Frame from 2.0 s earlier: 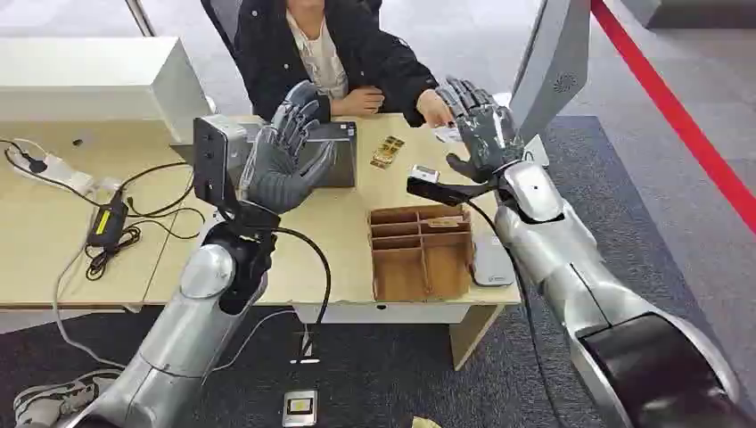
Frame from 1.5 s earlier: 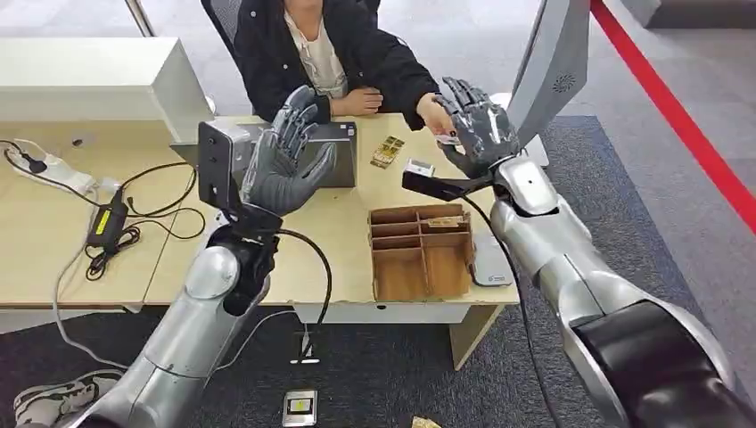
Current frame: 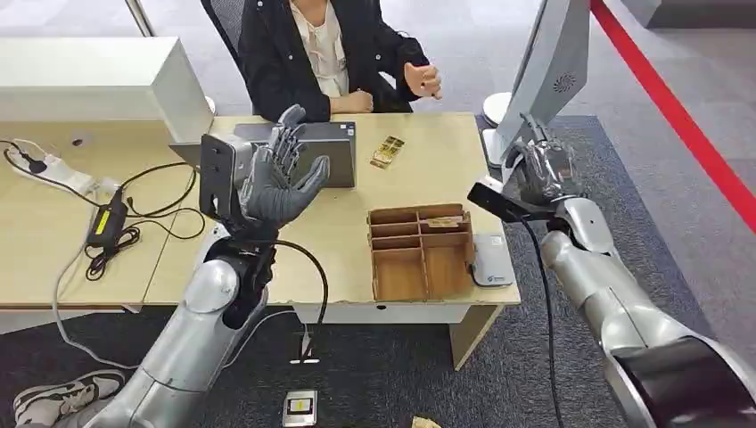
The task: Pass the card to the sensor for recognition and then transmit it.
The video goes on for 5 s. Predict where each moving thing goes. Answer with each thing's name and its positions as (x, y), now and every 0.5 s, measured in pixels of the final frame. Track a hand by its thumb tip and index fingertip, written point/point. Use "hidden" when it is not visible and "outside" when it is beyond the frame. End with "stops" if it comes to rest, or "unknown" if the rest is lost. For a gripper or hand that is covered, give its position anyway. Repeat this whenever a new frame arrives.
white ID card: (495, 147) (500, 218) (490, 240) (487, 247) (487, 248) (487, 249) (492, 234) (507, 157) (482, 120) (455, 112) (427, 104)
left robot hand: (325, 158)/(300, 109) (323, 162)/(299, 111) (323, 167)/(300, 115) (321, 170)/(298, 118) (318, 168)/(296, 118) (315, 167)/(294, 117) (327, 172)/(307, 118) (350, 172)/(331, 112) (374, 173)/(357, 110) stops
right robot hand: (504, 162)/(510, 148) (512, 210)/(515, 193) (503, 233)/(506, 216) (498, 248)/(498, 235) (495, 257)/(495, 245) (493, 266)/(491, 255) (500, 247)/(497, 236) (513, 166)/(506, 156) (493, 129)/(486, 115) (477, 126)/(468, 92) (461, 122)/(450, 68)
human hand on the left: (365, 95)/(372, 99) (359, 104)/(366, 109) (353, 106)/(360, 111) (352, 106)/(359, 111) (352, 106)/(359, 111) (352, 106)/(359, 111) (352, 106)/(359, 111) (352, 106)/(359, 111) outside outside outside
human hand on the right: (435, 71)/(441, 95) (404, 124)/(411, 141) (399, 134)/(405, 148) (389, 140)/(397, 154) (389, 140)/(397, 153) (389, 140)/(397, 153) (389, 140)/(397, 153) (396, 131)/(407, 145) (424, 98)/(444, 112) (422, 95)/(437, 107) (419, 93)/(431, 102)

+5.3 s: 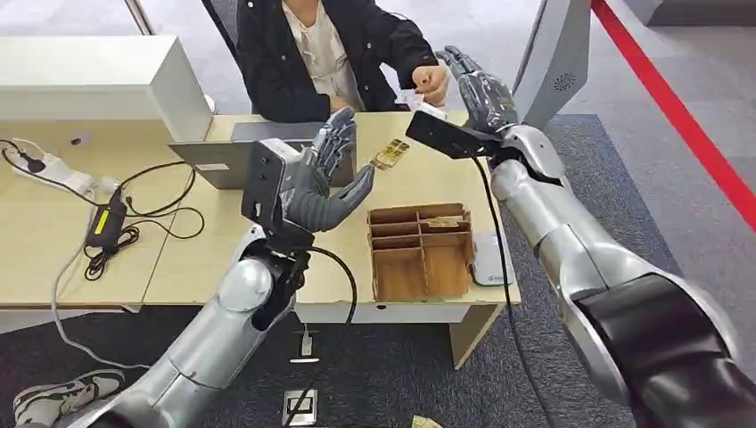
white ID card: (411, 99) (392, 137) (389, 154) stops
left robot hand: (371, 167)/(350, 110) (355, 163)/(332, 109) (345, 164)/(325, 111) (339, 171)/(319, 115) (342, 173)/(324, 116) (346, 172)/(328, 116) (347, 171)/(330, 115) (347, 169)/(329, 115) (347, 168)/(327, 114) stops
right robot hand: (451, 119)/(439, 54) (455, 140)/(455, 65) (448, 203)/(451, 138) (450, 229)/(437, 170) (447, 228)/(435, 164) (445, 231)/(433, 169) (447, 232)/(438, 172) (450, 233)/(444, 174) (450, 224)/(444, 194) (454, 219)/(446, 203) (451, 212)/(446, 195)
human hand on the left: (348, 104)/(354, 111) (352, 105)/(359, 110) (351, 105)/(358, 110) (351, 105)/(358, 110) (351, 105)/(358, 110) (350, 105)/(357, 109) (351, 104)/(359, 109) (353, 51)/(365, 57) (329, 16)/(355, 10) (319, 13)/(350, 1) (317, 12)/(346, 1)
human hand on the right: (418, 91)/(426, 99) (392, 127)/(402, 136) (383, 142)/(397, 153) stops

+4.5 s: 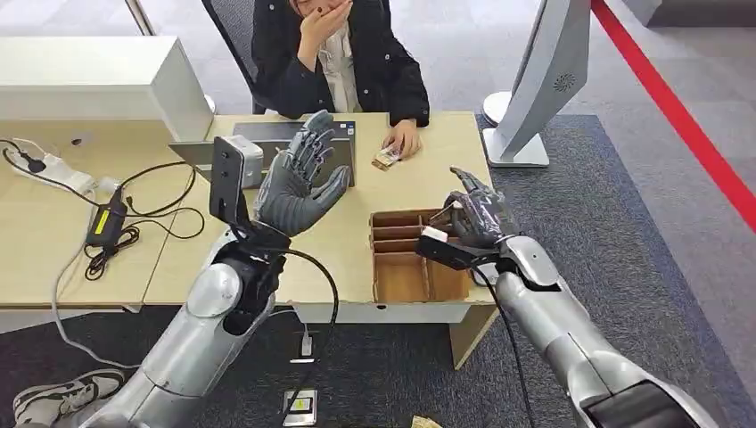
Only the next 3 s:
brown patterned card: (444, 216) (444, 213) (470, 147) (465, 127) (461, 108) (433, 111) (402, 115)
left robot hand: (346, 168)/(327, 114) (347, 163)/(328, 109) (345, 148)/(324, 96) (360, 151)/(338, 98) (376, 154)/(353, 100) (378, 161)/(354, 109) (364, 163)/(340, 114)
right robot hand: (454, 219)/(446, 203) (451, 212)/(446, 195) (472, 140)/(467, 128) (470, 121)/(464, 107) (468, 102)/(461, 86) (455, 128)/(442, 73) (480, 90)/(497, 2)
human hand on the left: (319, 13)/(350, 1) (317, 12)/(346, 1) (314, 11)/(343, 1) (309, 15)/(340, 3) (304, 19)/(337, 5) (307, 17)/(339, 4) (324, 5)/(343, 0)
human hand on the right: (385, 144)/(396, 153) (384, 144)/(395, 153) (380, 134)/(400, 147) (415, 119)/(431, 131) (450, 105)/(461, 115) (425, 114)/(438, 119) (406, 109)/(412, 116)

